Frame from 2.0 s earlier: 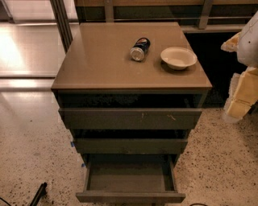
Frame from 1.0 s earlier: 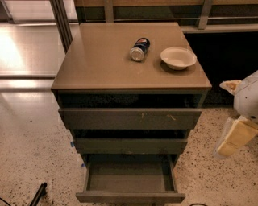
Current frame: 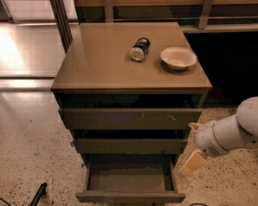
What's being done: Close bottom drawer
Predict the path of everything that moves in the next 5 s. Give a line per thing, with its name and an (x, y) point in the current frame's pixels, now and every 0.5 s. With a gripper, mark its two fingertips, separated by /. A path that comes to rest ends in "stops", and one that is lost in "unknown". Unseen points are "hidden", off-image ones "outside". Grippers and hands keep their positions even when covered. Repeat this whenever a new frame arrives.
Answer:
white robot gripper with yellow fingers: (180, 175)/(189, 125) (173, 177)/(184, 136) (172, 167)/(179, 145) (174, 160)/(176, 154) (175, 163)/(175, 160) (172, 177)/(172, 174) (167, 188)/(166, 185) (160, 198)/(160, 196) (156, 204)/(156, 203) (155, 204)/(154, 203) (153, 203)/(152, 200)

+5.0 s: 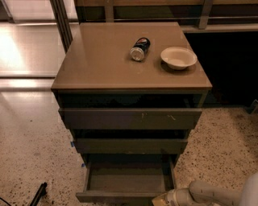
dark gray drawer: (131, 178) (131, 177) (131, 174) (131, 171) (131, 170) (131, 170) (131, 170) (131, 170) (131, 170) (131, 168) (131, 167)
white robot gripper with yellow fingers: (153, 203)/(152, 200) (153, 201)/(152, 199) (154, 199)/(153, 196) (156, 194)/(155, 191) (158, 185)/(157, 182) (159, 179)/(157, 177) (159, 182)/(158, 179) (161, 188)/(159, 185) (161, 189)/(160, 186) (161, 187)/(160, 184) (161, 185)/(160, 182)

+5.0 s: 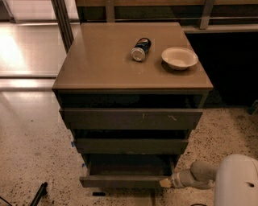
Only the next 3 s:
dark gray drawer: (131, 167) (131, 160) (131, 157) stops
white robot gripper with yellow fingers: (161, 185)/(160, 182) (159, 178)/(158, 176) (159, 176)/(158, 173) (159, 177)/(158, 174) (160, 178)/(159, 176) (160, 180)/(159, 177) (158, 181)/(157, 179)

